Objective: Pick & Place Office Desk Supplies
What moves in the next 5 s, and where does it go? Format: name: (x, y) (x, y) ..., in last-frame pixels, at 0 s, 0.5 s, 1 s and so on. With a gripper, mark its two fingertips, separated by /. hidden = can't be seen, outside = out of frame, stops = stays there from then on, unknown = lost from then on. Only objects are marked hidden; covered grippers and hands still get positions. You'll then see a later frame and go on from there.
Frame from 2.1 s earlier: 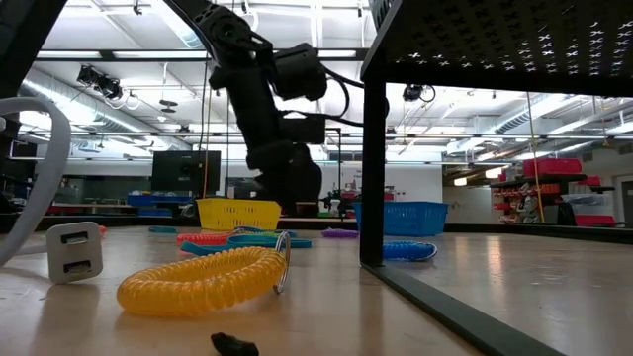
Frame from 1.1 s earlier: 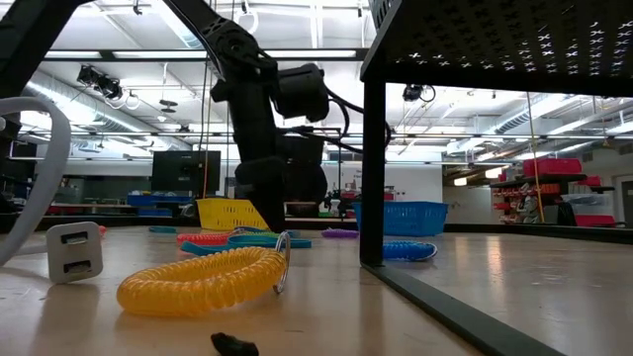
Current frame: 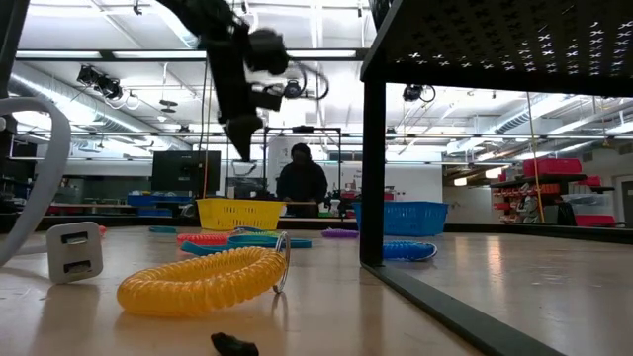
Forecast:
teal hair tie: (244, 167) (244, 193) (244, 202) hidden hidden hidden hidden hidden hidden hidden hidden
teal hair tie: (162, 229) (162, 229) (162, 229) (162, 229) (162, 229) (162, 229) (162, 229) (153, 230) (143, 230) stops
robot's left gripper: (246, 161)/(246, 161) (236, 190)/(236, 190) (237, 192)/(240, 192) (241, 178)/(240, 171) (193, 188)/(191, 184) (159, 214)/(155, 219) (163, 231)/(159, 237) (160, 234)/(160, 234) (203, 181)/(203, 181) (154, 205)/(151, 205) (150, 219)/(145, 223)
robot's right gripper: outside/(518, 16) outside/(518, 16) outside/(518, 16) (536, 6)/(519, 22) (534, 9)/(518, 24) stops

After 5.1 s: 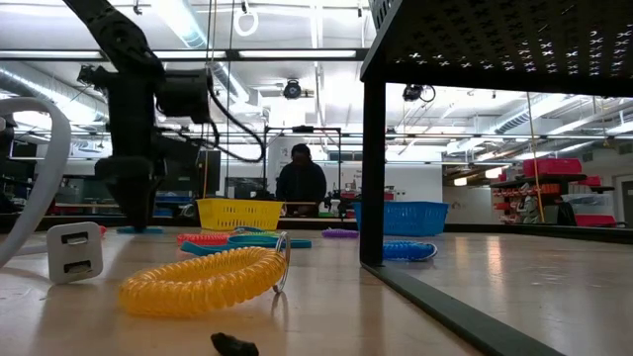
teal hair tie: (140, 230) (143, 230) (146, 229) (146, 229) (146, 229) (146, 226) (167, 218) (208, 190) (237, 176) (238, 204) hidden
robot's left gripper: (146, 225)/(140, 230) (136, 238)/(135, 239) (163, 219)/(163, 219) (161, 212)/(161, 214) (167, 219)/(169, 222) (156, 239)/(158, 241) (167, 217)/(167, 217) (221, 163)/(221, 163) (238, 173)/(238, 173) (239, 191)/(242, 193) (256, 188)/(258, 186)

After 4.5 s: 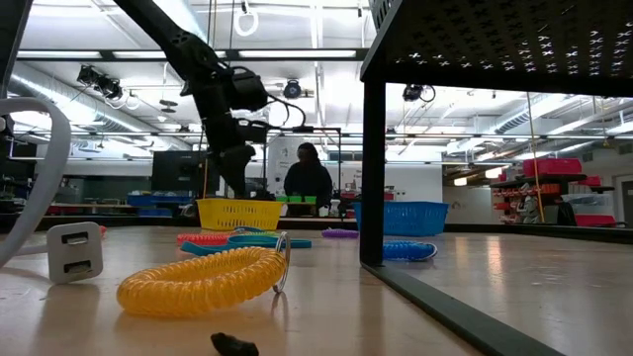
blue hair tie: (255, 231) (255, 231) (255, 231) (253, 231) (250, 231) (251, 207) (252, 176) (263, 162) (265, 162) (267, 203) (267, 231)
pink hair tie: hidden hidden hidden hidden hidden hidden (250, 162) (258, 172) (262, 176) hidden hidden
robot's left gripper: (239, 191)/(242, 193) (256, 188)/(258, 186) (270, 179)/(261, 176) (262, 224)/(254, 224) (259, 234)/(258, 235) (267, 206)/(267, 206) (259, 151)/(259, 151) (263, 155)/(263, 156) (266, 155)/(266, 155) (269, 153)/(269, 153) (276, 175)/(275, 173)

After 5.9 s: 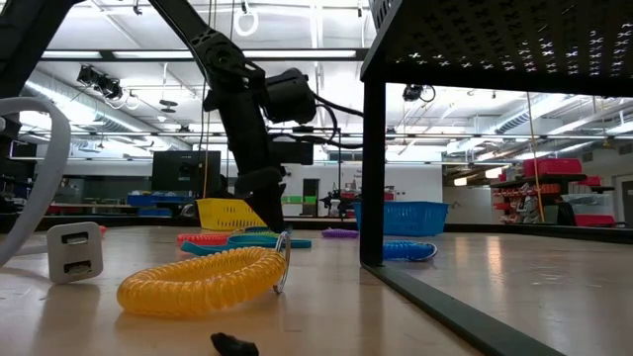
blue hair tie: (267, 231) (271, 228) (290, 229) (286, 231) (286, 231) (287, 230) (274, 184) (242, 186) (241, 194) hidden hidden
robot's left gripper: (278, 234)/(278, 237) (283, 208)/(283, 209) (290, 179)/(290, 179) (286, 219)/(285, 221) (290, 230)/(289, 234) (288, 231)/(288, 231) (278, 177)/(278, 177) (240, 179)/(240, 179) (244, 183)/(246, 183) (264, 178)/(266, 176) (279, 196)/(283, 195)

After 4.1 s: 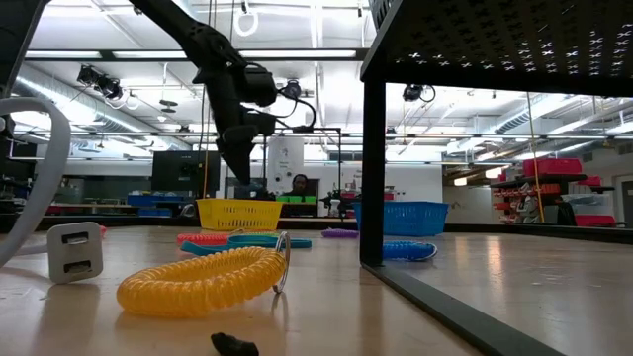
pink hair tie: hidden hidden hidden hidden hidden hidden hidden (287, 211) (269, 187) (249, 179) (239, 189)
robot's left gripper: (245, 183)/(247, 183) (273, 174)/(275, 172) (275, 207)/(279, 207) (263, 235)/(267, 236) (269, 221)/(273, 222) (275, 224)/(279, 224) (269, 237)/(272, 238) (269, 227)/(269, 227) (264, 166)/(264, 166) (237, 177)/(237, 177) (239, 178)/(242, 178)

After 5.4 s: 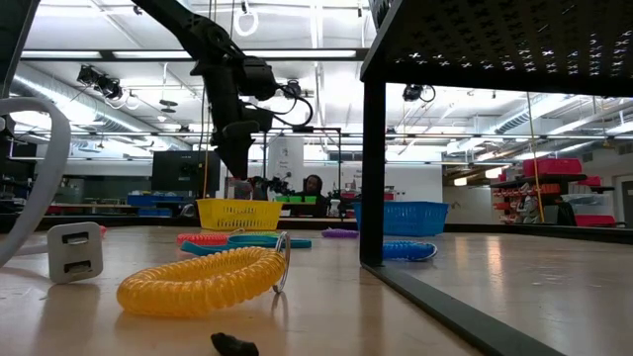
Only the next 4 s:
teal knotted elastic band: (269, 241) (269, 241) (269, 241) (269, 241) (270, 241) (273, 242) (279, 209) (272, 176) (265, 181)
robot's left gripper: (239, 178)/(244, 178) (237, 176)/(242, 179) (255, 161)/(253, 158) (281, 175)/(277, 170) (291, 236)/(285, 235) (295, 242)/(293, 243) (310, 196)/(310, 196) (283, 162)/(283, 162) (288, 174)/(288, 174)

